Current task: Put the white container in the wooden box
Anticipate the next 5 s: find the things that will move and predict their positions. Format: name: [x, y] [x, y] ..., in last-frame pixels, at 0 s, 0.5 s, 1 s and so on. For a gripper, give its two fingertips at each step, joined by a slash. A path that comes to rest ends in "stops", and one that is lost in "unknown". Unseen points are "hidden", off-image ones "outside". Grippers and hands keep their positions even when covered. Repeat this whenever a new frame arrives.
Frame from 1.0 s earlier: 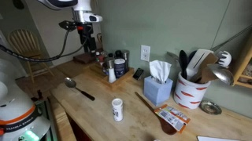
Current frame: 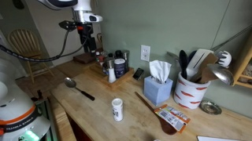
white cylindrical container: [118, 110] [118, 110] [118, 110] [118, 110] [118, 110] [118, 110] [118, 110] [118, 110] [112, 98] [103, 82] [96, 70]
gripper: [93, 57]/[87, 53] [96, 64]/[92, 58] [98, 83]/[99, 74] [98, 99]/[104, 88] [102, 108]/[109, 96] [106, 113]/[115, 100] [111, 113]/[119, 102] [114, 112]/[119, 104] [110, 101]/[114, 93] [100, 82]/[101, 76] [94, 69]/[92, 65]

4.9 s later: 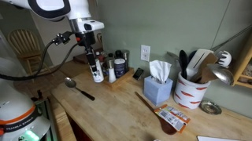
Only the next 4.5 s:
white cylindrical container: [97, 71] [93, 67] [90, 65] [92, 63] [93, 62] [95, 65] [97, 68] stops
gripper: [95, 71]/[94, 68] [92, 67]/[91, 64] [91, 65]/[88, 63] [90, 61]/[86, 60] [95, 61]/[91, 59] [97, 65]/[93, 64] [98, 69]/[94, 67] [99, 70]/[94, 67] [95, 70]/[88, 66] [83, 79]/[80, 71]

